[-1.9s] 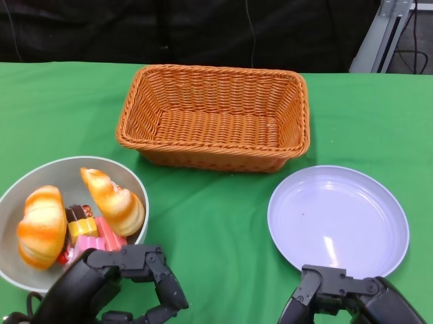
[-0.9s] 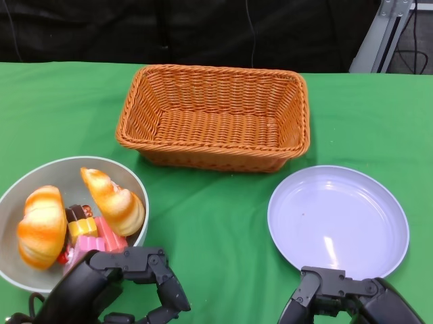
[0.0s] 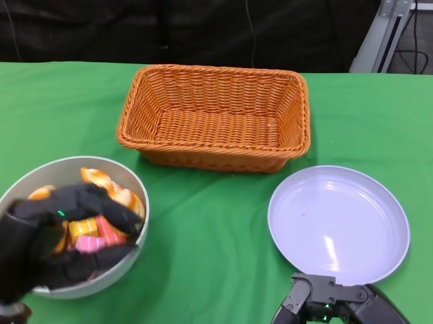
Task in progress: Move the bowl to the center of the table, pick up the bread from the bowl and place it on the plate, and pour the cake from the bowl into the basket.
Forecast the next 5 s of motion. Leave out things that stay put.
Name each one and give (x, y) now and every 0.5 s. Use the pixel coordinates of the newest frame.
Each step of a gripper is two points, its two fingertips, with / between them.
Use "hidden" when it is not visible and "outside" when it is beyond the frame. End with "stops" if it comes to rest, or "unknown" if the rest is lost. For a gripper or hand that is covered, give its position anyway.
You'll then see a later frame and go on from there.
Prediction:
grey bowl: (70, 227) (70, 227) (70, 227) (70, 227) (70, 227) (73, 228) (85, 228) (98, 229) (112, 229) (129, 228) (146, 227)
plump striped ring bread: (42, 227) (42, 227) (42, 227) (42, 227) (42, 227) (45, 228) (59, 230) (73, 233) (90, 235) (109, 238) (128, 241)
golden ring bread: (114, 202) (114, 202) (114, 202) (114, 202) (114, 202) (116, 201) (125, 200) (134, 198) (144, 196) (155, 192) (166, 189)
pink layered cake slice: (83, 260) (83, 260) (83, 260) (83, 260) (83, 260) (85, 260) (100, 260) (114, 260) (131, 259) (151, 256) (171, 254)
yellow cake slice: (80, 236) (80, 236) (80, 236) (80, 236) (80, 236) (83, 236) (95, 235) (108, 235) (122, 234) (138, 233) (154, 231)
chocolate cake slice: hidden (73, 221) (73, 221) (73, 221) (73, 221) (75, 221) (86, 221) (96, 221) (102, 221) hidden hidden
coral red cake slice: (108, 240) (108, 240) (108, 240) (108, 240) (108, 240) (111, 240) (122, 239) (133, 237) (146, 235) (160, 231) (174, 227)
left gripper: (136, 246)/(141, 227) (28, 160)/(26, 105) outside outside outside (30, 202)/(15, 173) (43, 213)/(31, 182) (56, 224)/(47, 191) (69, 232)/(63, 199) (83, 237)/(80, 205) (96, 242)/(96, 212)
right gripper: (286, 323)/(270, 323) (288, 323)/(271, 323) (286, 323)/(269, 323) (284, 323)/(267, 323) (282, 323)/(265, 323) (281, 323)/(264, 323) (279, 323)/(263, 323) (278, 323)/(262, 323) stops

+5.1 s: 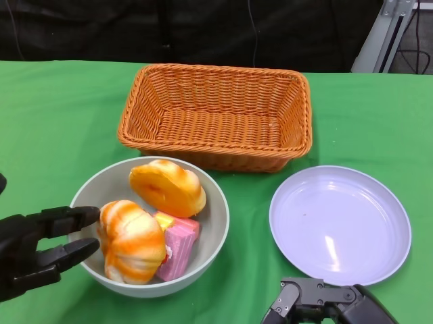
grey bowl: (149, 227) (160, 229) (179, 229) (196, 226) stops
plump striped ring bread: (132, 242) (146, 248) (168, 251) (189, 250) (195, 249) (188, 249) stops
golden ring bread: (168, 188) (174, 189) (186, 188) (199, 186) stops
pink layered cake slice: (175, 253) (189, 253) (208, 250) (225, 244) stops
yellow cake slice: (158, 231) (169, 233) (187, 232) (204, 230) (208, 229) (205, 230) stops
coral red cake slice: (177, 226) (186, 226) (200, 223) (214, 219) stops
left gripper: (99, 243)/(99, 213) (113, 254)/(113, 221) (131, 264)/(133, 228) (149, 274)/(154, 232) (153, 280)/(159, 233) (135, 271)/(142, 226) (111, 247)/(116, 204) (101, 206)/(102, 172) (105, 209)/(115, 199) (111, 213)/(119, 205) (113, 215)/(120, 208)
right gripper: (275, 323)/(258, 323) (274, 323)/(258, 323) (273, 323)/(257, 323) (272, 323)/(256, 323) (272, 323)/(256, 323) (272, 323)/(256, 323) (273, 323)/(257, 323) (277, 323)/(261, 323) (292, 320)/(279, 319) (316, 299)/(306, 291) (289, 255)/(275, 226)

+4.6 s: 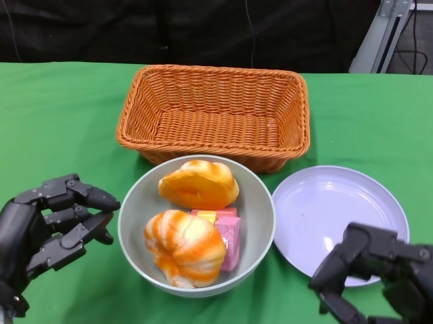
right gripper: (321, 294)/(311, 286) (281, 246)/(265, 212) (240, 210)/(220, 156) (203, 224)/(185, 169) (201, 222)/(185, 166) (189, 226)/(175, 176) (185, 249)/(172, 198) (187, 264)/(172, 213) (188, 264)/(174, 212) (190, 260)/(179, 208) (190, 257)/(181, 206)

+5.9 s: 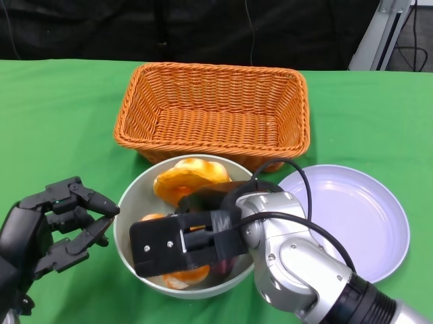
plump striped ring bread: (175, 250) (170, 247) (171, 238) (182, 221) (204, 203) (227, 192) (255, 178) (298, 185) (319, 204) (321, 218) (323, 222)
left gripper: (112, 217)/(119, 211) (111, 217)/(119, 211) (111, 216)/(119, 211) (110, 215)/(120, 210) (110, 215)/(119, 210) (109, 215)/(119, 210) (109, 216)/(121, 212) (107, 216)/(119, 212) (105, 217)/(118, 213) stops
right gripper: (186, 254)/(176, 212) (187, 254)/(171, 210) (192, 248)/(175, 203) (203, 234)/(193, 190) (223, 219)/(217, 174) (247, 207)/(246, 165) (277, 194)/(280, 155) (319, 200)/(328, 165) (337, 221)/(346, 185) (337, 238)/(342, 200) (336, 242)/(339, 200)

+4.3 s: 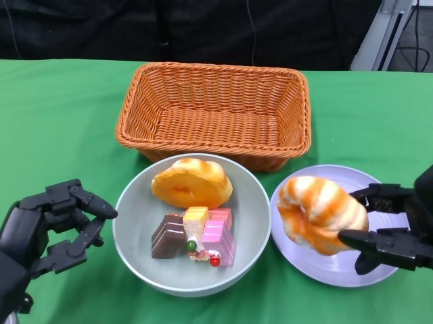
plump striped ring bread: (322, 215) (320, 222) (327, 221) (333, 220) (340, 219) (342, 215) (344, 210) stops
yellow cake slice: (196, 233) (196, 233) (196, 233) (196, 233) (196, 233) (196, 233) (196, 233) (196, 233) (196, 233) (199, 235) (203, 237)
chocolate cake slice: (169, 238) (169, 238) (169, 238) (169, 238) (169, 238) (169, 238) (169, 238) (169, 238) (169, 238) (172, 242) (176, 247)
left gripper: (104, 218)/(117, 215) (104, 218)/(116, 215) (106, 220)/(118, 216) (108, 221)/(120, 217) (110, 223)/(122, 219) (109, 223)/(122, 220) (109, 224)/(122, 221) (109, 225)/(122, 222) (110, 227)/(124, 224) (112, 227)/(126, 224) (114, 227)/(128, 224)
right gripper: (338, 236)/(345, 198) (336, 242)/(337, 202) (337, 243)/(343, 196) (339, 244)/(350, 191) (340, 246)/(356, 185) (326, 243)/(332, 175) (311, 241)/(308, 165) (265, 227)/(257, 162) (233, 215)/(223, 158) (218, 208)/(210, 153) (206, 202)/(202, 146)

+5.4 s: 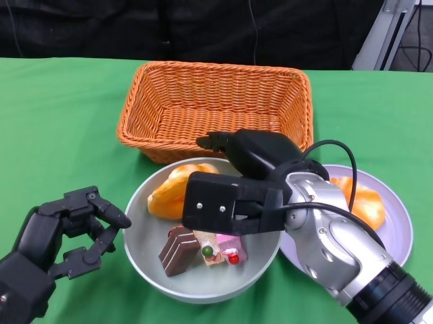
golden ring bread: (186, 192) (185, 195) (184, 197) (183, 199) (182, 200) (180, 198) (178, 193) (181, 181) (212, 173) (243, 165) (294, 167)
right gripper: (197, 196)/(196, 141) (197, 200)/(191, 152) (197, 203)/(187, 162) (196, 206)/(184, 168) (197, 205)/(183, 169) (196, 201)/(182, 166) (196, 196)/(182, 162) (203, 186)/(191, 153) (235, 181)/(224, 144) (268, 175)/(257, 135) (319, 178)/(313, 137)

